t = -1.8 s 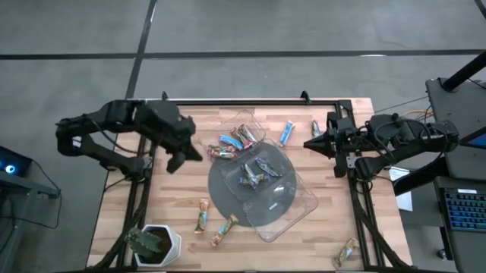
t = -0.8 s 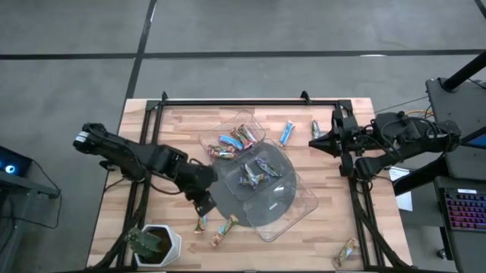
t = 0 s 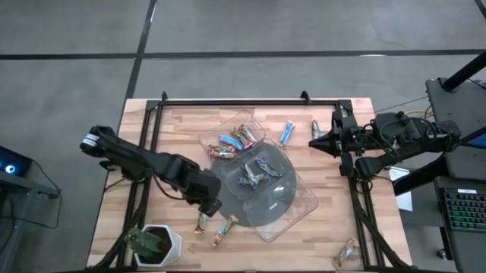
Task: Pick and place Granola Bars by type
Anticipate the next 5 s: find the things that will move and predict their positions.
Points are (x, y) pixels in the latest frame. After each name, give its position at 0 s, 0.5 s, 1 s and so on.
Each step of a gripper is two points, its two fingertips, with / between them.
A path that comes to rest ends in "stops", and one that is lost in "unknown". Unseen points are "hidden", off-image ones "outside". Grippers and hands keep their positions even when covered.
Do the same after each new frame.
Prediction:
robot's left gripper: (201, 204)/(209, 210) (202, 211)/(211, 216) (202, 212)/(207, 221) (211, 205)/(204, 214) (211, 197)/(203, 203) (213, 208)/(203, 211) (207, 216)/(197, 219) stops
robot's right gripper: (309, 144)/(309, 144) (308, 144)/(308, 144) (308, 144)/(308, 144) (308, 144)/(308, 144) (308, 144)/(308, 144) (303, 145)/(303, 145) (299, 147)/(299, 147) stops

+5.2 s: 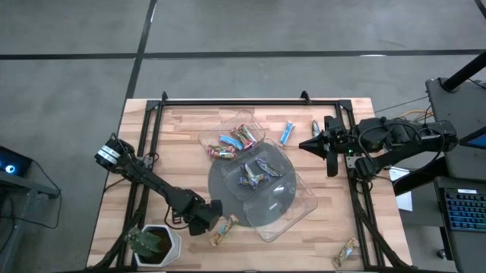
orange and green granola bar: hidden hidden (242, 202) (257, 202) (264, 207) (271, 215) stops
robot's left gripper: (204, 218)/(197, 219) (206, 212)/(202, 213) (231, 206)/(227, 210) (269, 195)/(267, 201) (272, 211)/(269, 217) (274, 207)/(270, 216) (259, 209)/(257, 213) (242, 216)/(241, 216) (234, 216)/(234, 216) (224, 222)/(224, 222) (221, 230)/(222, 231)

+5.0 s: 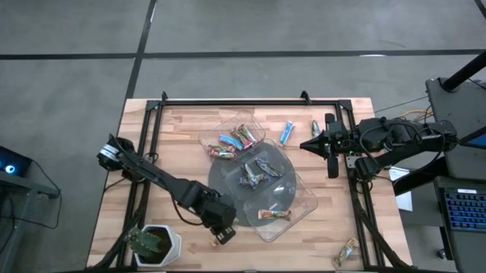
robot's left gripper: (221, 230)/(222, 231) (222, 231)/(223, 233) (222, 233)/(221, 235) (233, 210)/(231, 210) (228, 220)/(227, 219) (236, 226)/(234, 226) (241, 226)/(235, 227) (237, 227)/(230, 228) (232, 226)/(225, 227) (227, 230)/(228, 238) (222, 230)/(227, 235)

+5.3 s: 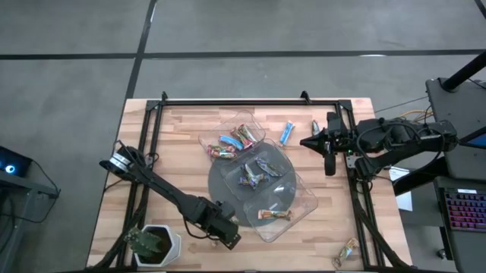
orange and green granola bar: (224, 231) (224, 231) (224, 231) (223, 230) (230, 225) (248, 218) (267, 210) (274, 213) (276, 222) (278, 227) (278, 227)
robot's left gripper: (223, 230)/(229, 237) (221, 228)/(229, 236) (219, 228)/(227, 236) (217, 228)/(225, 234) (220, 230)/(224, 233) (221, 228)/(224, 232) (265, 200)/(267, 204) (269, 206)/(271, 212) (274, 194)/(276, 198) (241, 164)/(241, 164) (209, 151)/(209, 151)
robot's right gripper: (300, 142)/(300, 142) (300, 142)/(300, 142) (300, 142)/(300, 142) (300, 142)/(300, 142) (300, 142)/(300, 142) (300, 142)/(300, 142) (300, 142)/(300, 142) (300, 142)/(300, 142) (300, 142)/(300, 142) (308, 125)/(308, 125) (321, 116)/(324, 114)

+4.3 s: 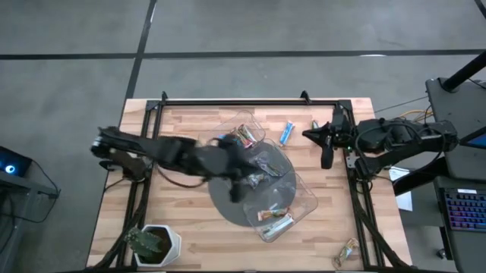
blue granola bar: (316, 133) (316, 133) (316, 133) (316, 133) (316, 133) (316, 133) (317, 133) (310, 131) (304, 129) (296, 149) (290, 180)
robot's left gripper: (260, 170)/(260, 170) (218, 155)/(218, 155) (205, 149)/(205, 149) (204, 145)/(204, 145) stops
robot's right gripper: (302, 133)/(302, 133) (317, 118)/(317, 118) (326, 120)/(335, 119) (317, 120)/(329, 118) (316, 124)/(326, 122) (311, 133)/(321, 132) (311, 137)/(319, 136) (313, 134)/(315, 134) (305, 130)/(307, 130) (288, 139)/(289, 139) (290, 181)/(290, 180)

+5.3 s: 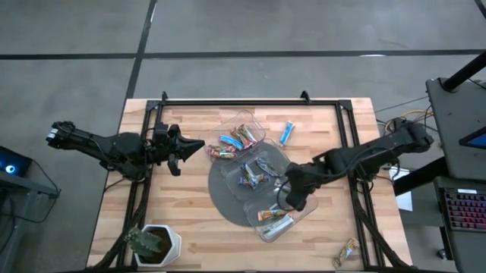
blue granola bar: (288, 192) (287, 200) stops
robot's right gripper: (292, 195)/(293, 194) (289, 198)/(293, 192) (291, 164)/(296, 159) (295, 137)/(297, 128) (296, 138)/(292, 130) (289, 140)/(285, 133) (292, 120)/(293, 112) (292, 120)/(299, 120) (291, 127)/(298, 128) (285, 128)/(292, 130) (282, 134)/(288, 135)

